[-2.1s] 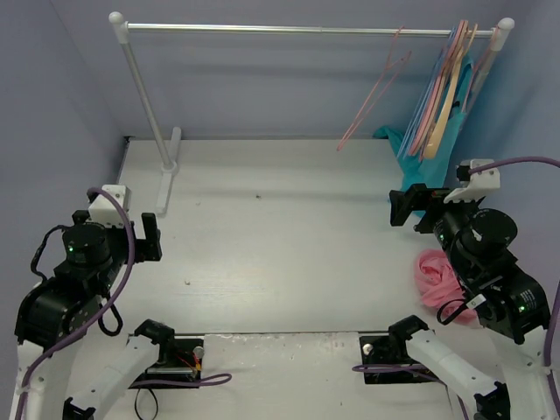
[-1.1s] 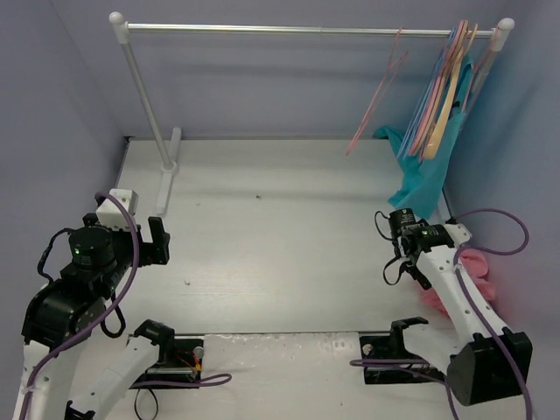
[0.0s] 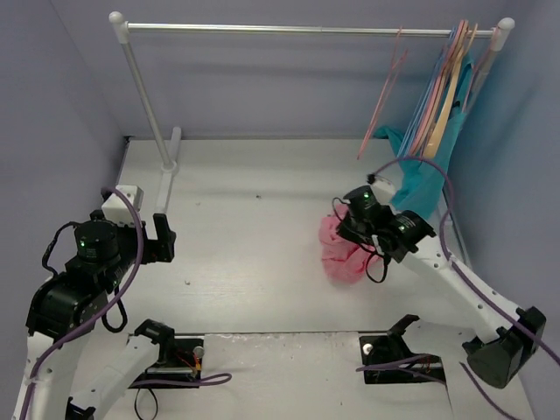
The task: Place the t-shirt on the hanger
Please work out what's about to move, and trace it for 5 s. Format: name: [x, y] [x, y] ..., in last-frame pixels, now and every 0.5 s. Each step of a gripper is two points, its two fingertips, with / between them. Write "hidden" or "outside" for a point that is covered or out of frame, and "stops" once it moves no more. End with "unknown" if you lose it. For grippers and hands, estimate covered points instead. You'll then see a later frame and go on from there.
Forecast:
pink t-shirt: [348, 245] [255, 246] [248, 258] [248, 258] [253, 253] [258, 246] stops
pink wire hanger: [385, 96] [382, 95] [383, 96] [383, 95] [385, 96] [384, 96] [383, 96] [384, 96] [377, 93] [365, 86] [353, 79]
robot's left gripper: [140, 230]/[175, 232] [149, 228]/[183, 229] [186, 263]/[209, 258] [193, 294]/[209, 284] [208, 244]/[208, 244] [215, 222]/[227, 218] [207, 233]/[219, 231] [189, 238]/[204, 237] [161, 254]/[186, 252] [150, 263]/[177, 260] [146, 267]/[173, 263]
robot's right gripper: [339, 229]/[340, 229] [289, 184]/[301, 183] [289, 234]/[305, 227] [276, 278]/[285, 271] [285, 246]/[285, 246] [306, 219]/[323, 213] [296, 213]/[309, 209] [327, 135]/[349, 137] [356, 119]/[380, 125] [370, 113]/[384, 117] [364, 111]/[364, 111]

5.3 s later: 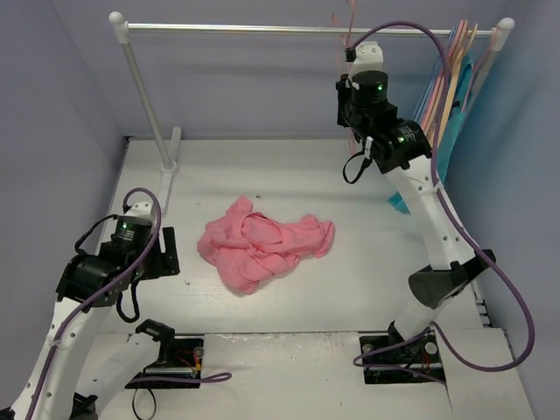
pink wire hanger: [347, 75] [338, 123] [322, 177] [314, 199] [309, 206] [302, 214] [296, 223] [293, 226] [291, 228] [295, 228] [302, 226]
robot's left gripper: [149, 265]/[176, 262] [169, 249]/[191, 247] [215, 220]/[230, 219] [240, 216]/[251, 217] [239, 220]/[239, 220] [229, 201]/[229, 201] [229, 207]/[229, 207] [228, 208]/[230, 208] [225, 209]/[231, 210] [224, 212]/[231, 213] [228, 208]/[234, 209]
robot's right gripper: [346, 102]/[346, 102] [336, 170]/[337, 169] [335, 201]/[336, 200] [329, 220]/[330, 220] [325, 224]/[325, 224] [318, 237]/[318, 236] [310, 241]/[311, 241] [307, 243]/[307, 242] [304, 245]/[305, 244] [307, 246]/[308, 245] [316, 240]/[316, 240]

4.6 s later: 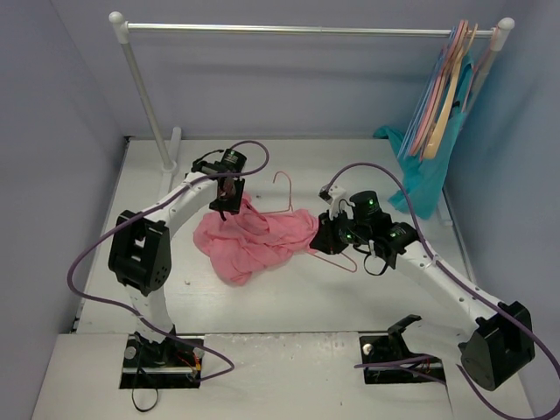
pink t-shirt: [251, 238] [251, 238] [251, 238] [251, 238] [250, 237] [250, 234] [249, 212] [242, 192] [242, 195] stops
pink wire hanger: [296, 228] [304, 225] [304, 225] [303, 225] [299, 221] [287, 214] [283, 191] [276, 166] [273, 176] [272, 180] [269, 183]
robot's left gripper: [225, 211]/[232, 212] [228, 208]/[235, 208] [230, 202]/[236, 202] [232, 203]/[233, 203] [233, 194]/[233, 194] [234, 187]/[235, 187] [236, 157]/[237, 157] [239, 145]/[239, 146] [260, 162]/[260, 162] [258, 167]/[272, 173] [224, 149]/[244, 160]
robot's right gripper: [310, 245]/[311, 245] [316, 240]/[316, 240] [316, 240]/[317, 239] [316, 239]/[316, 239] [311, 238]/[311, 238] [297, 230]/[298, 229] [296, 211]/[296, 210] [289, 184]/[290, 184] [286, 201]/[286, 201] [285, 200]/[286, 199] [284, 205]/[284, 204]

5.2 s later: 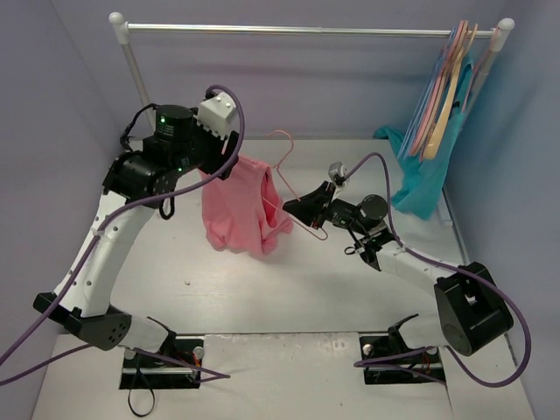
pink t-shirt: [241, 199] [240, 198] [238, 198] [237, 201] [237, 204] [234, 209] [228, 218] [222, 223] stops
pink wire hanger: [269, 185] [266, 182] [264, 182] [262, 185] [260, 188] [258, 193] [247, 194] [233, 187] [224, 180] stops
robot's left gripper: [218, 146]/[236, 158] [238, 163]/[249, 177] [235, 157]/[246, 172] [230, 151]/[241, 167] [236, 155]/[245, 171] [242, 174]/[245, 178] [232, 193]/[233, 195] [216, 187]/[218, 188] [213, 183]/[214, 184] stops
robot's right gripper: [283, 205]/[283, 205] [280, 204]/[281, 203] [280, 204]/[280, 203] [279, 204]/[279, 204] [278, 206]/[278, 205] [278, 207]/[278, 206] [273, 186]/[281, 175] [280, 182]/[288, 178] [252, 211]/[259, 208] [242, 210]/[249, 206] [248, 210]/[248, 210]

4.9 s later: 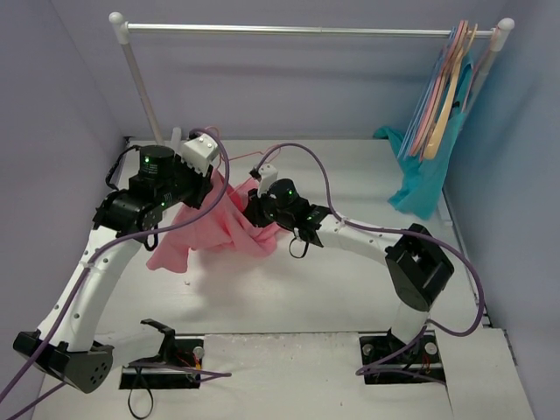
pink t-shirt: [217, 221] [223, 224] [224, 220] [230, 191] [238, 210] [241, 220] [245, 221] [247, 222] [252, 217] [265, 201] [272, 165]
pink wire hanger: [220, 179] [222, 196] [220, 195] [226, 156] [241, 181] [243, 195] [246, 201] [251, 203] [258, 195] [260, 166] [264, 120]
robot's left gripper: [210, 184]/[211, 185] [208, 205]/[209, 206] [204, 206]/[205, 207] [221, 155]/[222, 156] [227, 182]/[228, 183] [233, 194]/[234, 195] [234, 202]/[235, 203] [239, 202]/[240, 203] [239, 195]/[240, 197] [189, 172]/[213, 186] [120, 135]/[156, 136]
robot's right gripper: [244, 213]/[245, 212] [287, 180]/[287, 180] [293, 163]/[293, 163] [272, 129]/[272, 129] [269, 176]/[269, 176] [269, 198]/[276, 189] [298, 164]/[304, 153] [290, 187]/[292, 175] [283, 189]/[283, 189] [297, 167]/[297, 165] [323, 73]/[325, 71]

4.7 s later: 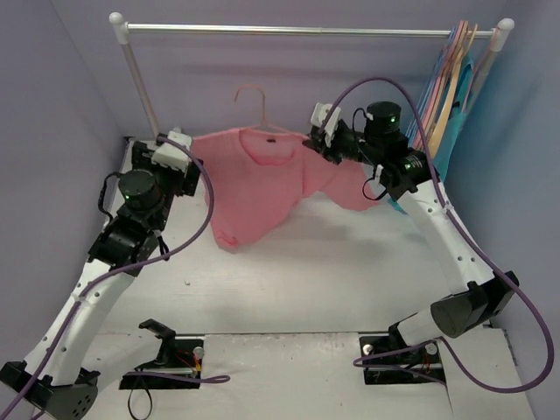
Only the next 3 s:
pink t-shirt: [267, 177] [274, 158] [288, 147] [322, 156] [352, 156] [349, 158] [347, 156]
pink wire hanger: [262, 143] [266, 107] [284, 79] [344, 74] [380, 71] [375, 85] [375, 86]
robot's left gripper: [159, 153]/[189, 161] [119, 145]/[155, 145] [130, 165]/[163, 163] [144, 172]/[176, 171] [148, 177]/[179, 176] [150, 182]/[181, 182] [130, 194]/[163, 193]
robot's right gripper: [303, 140]/[304, 138] [329, 60]/[330, 58] [321, 104]/[323, 103] [371, 88]/[373, 87] [391, 100]/[393, 100] [356, 130]/[384, 125] [373, 143]/[413, 137]

